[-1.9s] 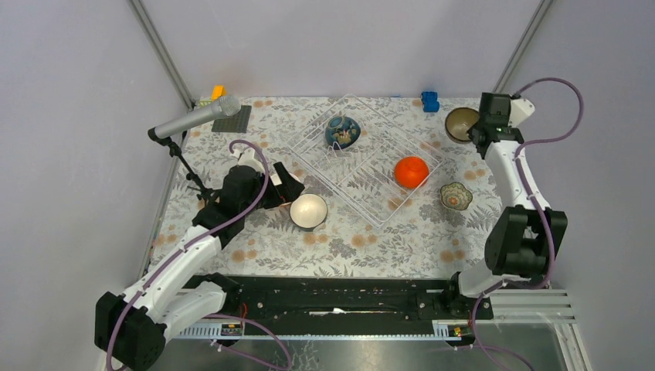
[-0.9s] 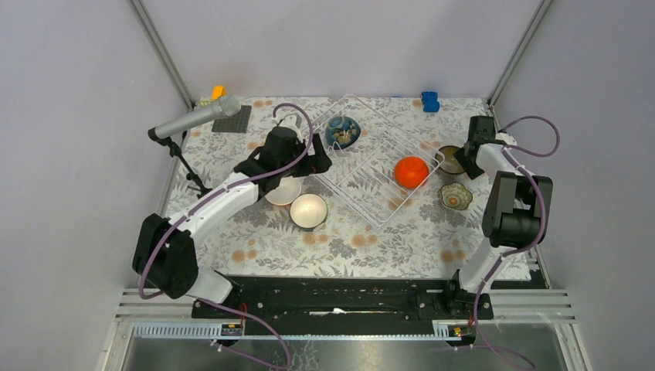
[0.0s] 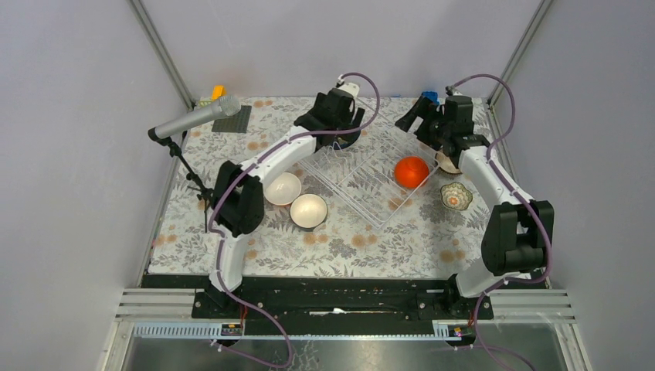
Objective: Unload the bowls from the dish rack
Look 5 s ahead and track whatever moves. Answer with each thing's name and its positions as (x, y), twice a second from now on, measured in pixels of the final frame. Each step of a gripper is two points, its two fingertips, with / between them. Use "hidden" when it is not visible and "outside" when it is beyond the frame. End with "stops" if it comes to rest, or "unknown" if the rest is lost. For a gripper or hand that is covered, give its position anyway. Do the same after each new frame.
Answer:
dark blue bowl with tan interior: (343, 132) hidden hidden (338, 129) (329, 127) hidden hidden hidden hidden hidden hidden
orange bowl: (411, 172) (411, 172) (411, 172) (411, 172) (406, 173) (403, 174) (400, 175) stops
robot's left gripper: (323, 121)/(349, 131) (335, 123)/(358, 136) (335, 123)/(355, 136) (336, 122)/(354, 135) (327, 115)/(346, 127) (336, 111)/(341, 112) (320, 122)/(347, 133) (333, 130)/(354, 146) (331, 129)/(351, 144) (321, 126)/(339, 138) (310, 119)/(333, 126)
robot's right gripper: (397, 123)/(418, 136) (405, 119)/(425, 132) (409, 116)/(430, 129) (411, 115)/(432, 128) stops

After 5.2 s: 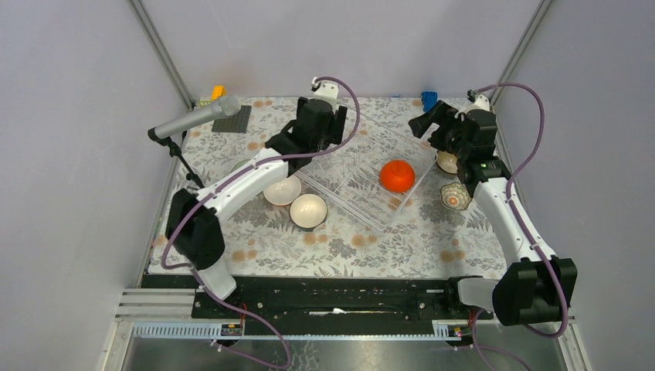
dark blue bowl with tan interior: hidden (342, 156) (357, 164) (382, 162) (418, 164) (458, 175) (470, 185) (443, 196) (421, 205) stops
orange bowl: (397, 176) (397, 176) (397, 176) (397, 176) (397, 176) (397, 176) (396, 176) (393, 175) (386, 175) (377, 173) (378, 174)
white wire dish rack: (356, 164) (356, 164) (356, 164) (356, 164) (356, 164) (356, 164) (356, 162) (356, 156) (353, 151) (345, 150) (346, 151)
robot's left gripper: (313, 120)/(337, 126) (332, 157)/(352, 157) (345, 158)/(357, 152) (354, 161)/(365, 154) (338, 162)/(362, 161) (378, 186)/(399, 200) (394, 207)/(406, 219) (382, 207)/(382, 207) (358, 204)/(358, 205) (346, 202)/(354, 209) (340, 187)/(365, 202)
robot's right gripper: (410, 121)/(432, 132) (377, 162)/(392, 165) (369, 171)/(382, 173) (377, 167)/(378, 168) (430, 173)/(432, 174) (481, 191)/(483, 193) (486, 203)/(488, 205) (454, 214)/(456, 215) (432, 218)/(434, 219) (425, 215)/(434, 222) (430, 188)/(453, 207)

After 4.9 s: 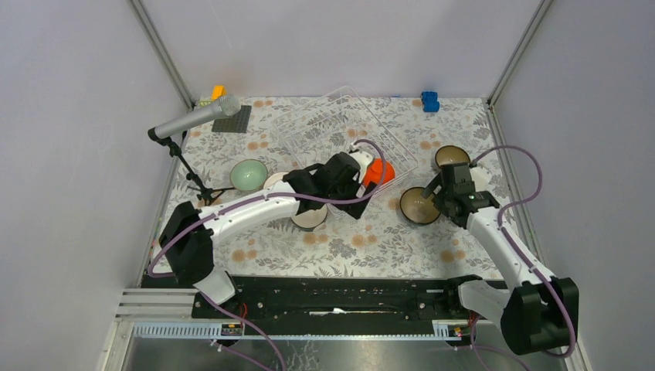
robot's left gripper: (340, 191)/(364, 207) (357, 155)/(380, 163) (361, 159)/(373, 163) (348, 170)/(353, 171) (345, 162)/(351, 163) (344, 168)/(350, 168) (345, 165)/(360, 165) (356, 163)/(369, 162) (354, 166)/(361, 166) (351, 168)/(358, 169) (347, 172)/(355, 172)
robot's right gripper: (428, 195)/(451, 214) (415, 164)/(439, 173) (404, 160)/(423, 165) (384, 159)/(402, 162) (380, 167)/(393, 168) (366, 168)/(377, 169) (371, 156)/(382, 157) (381, 149)/(393, 151) (369, 152)/(392, 155) (369, 154)/(389, 159) (369, 152)/(371, 153)

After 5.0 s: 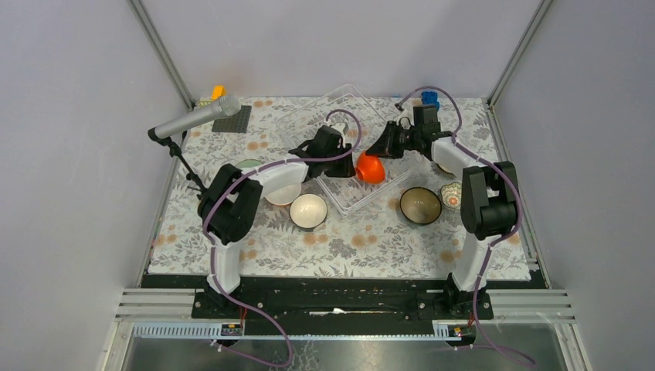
orange bowl: (370, 168) (377, 155) (413, 130) (423, 128) (428, 132) (425, 141) (427, 138) stops
robot's left gripper: (346, 172)/(354, 172) (334, 155)/(347, 156) (309, 168)/(329, 169) (298, 175)/(318, 175) (293, 184)/(313, 183) (290, 184)/(310, 183) (277, 184)/(304, 180) (271, 168)/(299, 168) (231, 168)/(260, 161) (222, 182)/(249, 176) (228, 178)/(255, 174)
robot's right gripper: (368, 153)/(369, 153) (367, 143)/(367, 143) (397, 120)/(397, 120) (417, 112)/(417, 112) (416, 124)/(416, 124) (411, 131)/(414, 131) (411, 121)/(429, 121) (420, 143)/(450, 147) (435, 173)/(464, 179) stops

